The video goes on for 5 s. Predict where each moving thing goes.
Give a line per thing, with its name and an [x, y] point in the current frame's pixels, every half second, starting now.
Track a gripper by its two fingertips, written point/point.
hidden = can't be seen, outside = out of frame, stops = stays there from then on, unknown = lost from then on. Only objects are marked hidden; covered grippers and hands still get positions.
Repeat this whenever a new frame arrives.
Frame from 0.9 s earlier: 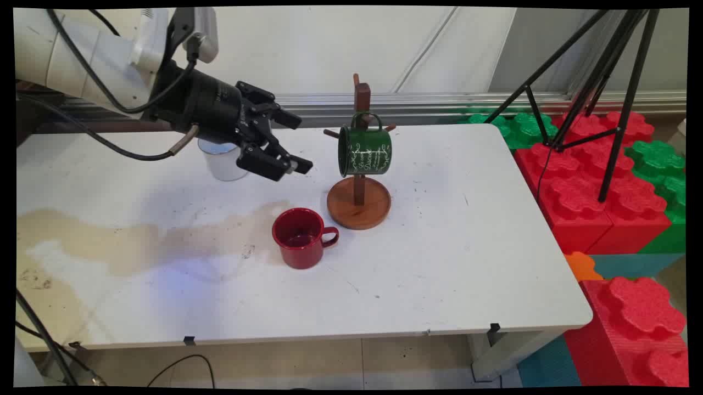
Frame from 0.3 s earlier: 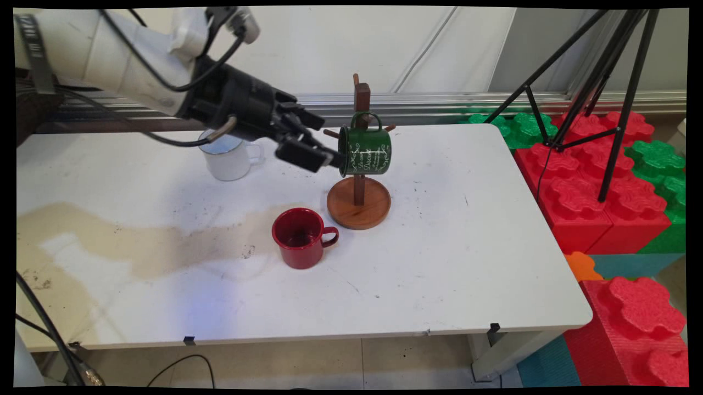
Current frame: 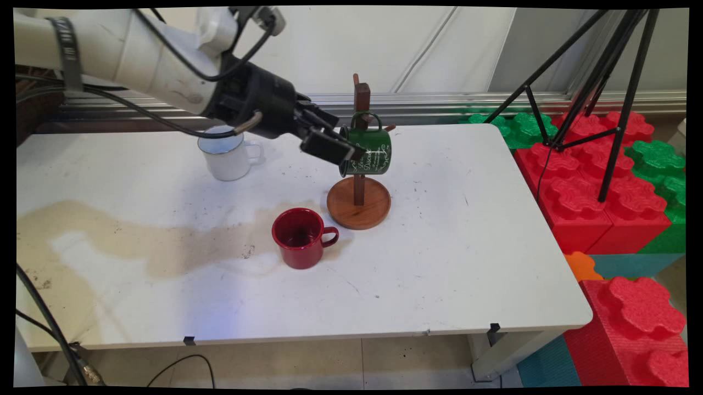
green patterned mug: [366, 149] [366, 149] [366, 149] [366, 149] [368, 150] [371, 151] [366, 148] [368, 146] [373, 145] [379, 155] [357, 170]
robot gripper: [355, 155]/[338, 122] [368, 168]/[350, 139] [378, 174]/[357, 145] [396, 174]/[368, 146] [388, 170]/[370, 151] [373, 164]/[370, 158] [367, 161]/[364, 155] [367, 159]/[364, 153] [371, 159]/[369, 153] [374, 173]/[372, 167] [346, 188]/[346, 180]

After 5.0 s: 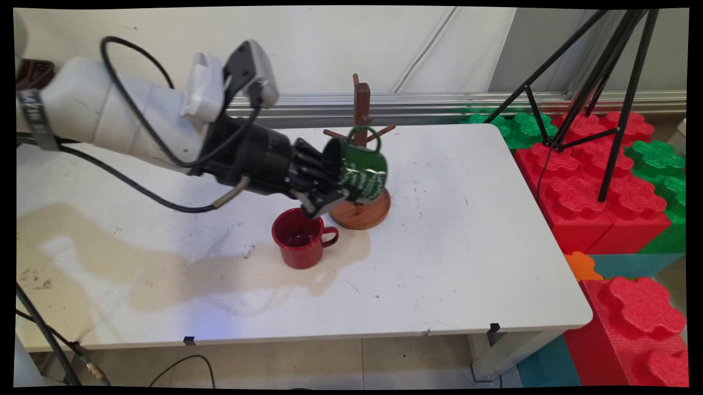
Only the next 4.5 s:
green patterned mug: [357, 170] [292, 168] [274, 158] [259, 147] [260, 150] [266, 157] [269, 166] [268, 173] [269, 180] [269, 182]
robot gripper: [346, 188]/[346, 180] [281, 187]/[282, 180] [265, 176]/[266, 170] [253, 165]/[254, 159] [255, 166]/[256, 161] [260, 172]/[261, 166] [263, 179]/[265, 174] [263, 185]/[264, 179] [263, 190]/[264, 185] [263, 201]/[267, 178]

